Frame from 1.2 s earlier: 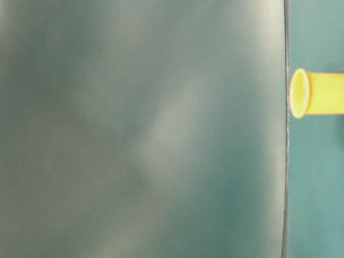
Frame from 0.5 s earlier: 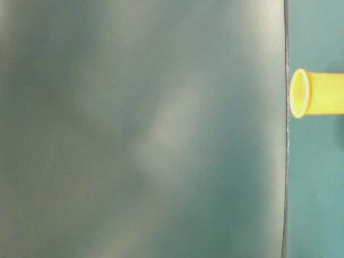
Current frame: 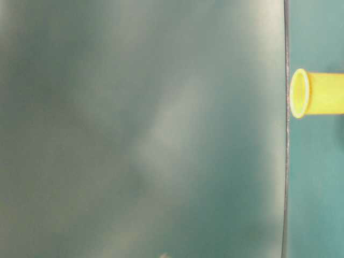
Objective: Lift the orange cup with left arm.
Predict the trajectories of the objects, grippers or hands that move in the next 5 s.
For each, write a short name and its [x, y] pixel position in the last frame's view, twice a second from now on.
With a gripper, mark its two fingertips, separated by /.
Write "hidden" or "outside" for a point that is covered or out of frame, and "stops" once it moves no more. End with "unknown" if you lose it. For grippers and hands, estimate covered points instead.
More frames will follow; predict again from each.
orange cup: [323, 94] [323, 94] [323, 94] [323, 94] [323, 92] [324, 87] [324, 87] [298, 84] [269, 83] [240, 84] [203, 85]
black and white robot gripper: outside [233, 176]/[223, 172] [303, 142]/[291, 148] [336, 116]/[323, 128] [342, 95]/[330, 109] [343, 76]/[333, 94] [343, 76]/[334, 90] [317, 74]/[310, 88] [286, 73]/[281, 87] [254, 74]/[251, 89] [216, 76]/[213, 91]

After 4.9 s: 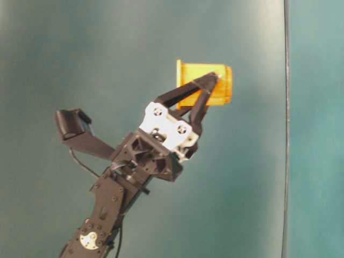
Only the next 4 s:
orange cup: [204, 84] [201, 87] [201, 87] [202, 87] [202, 87] [201, 87] [197, 85] stops
black and white robot gripper: [217, 75]/[214, 90] [214, 77]/[211, 93] [214, 77]/[212, 93] [214, 77]/[212, 93] [214, 77]/[212, 93] [214, 77]/[211, 93] [209, 75]/[208, 90] stops

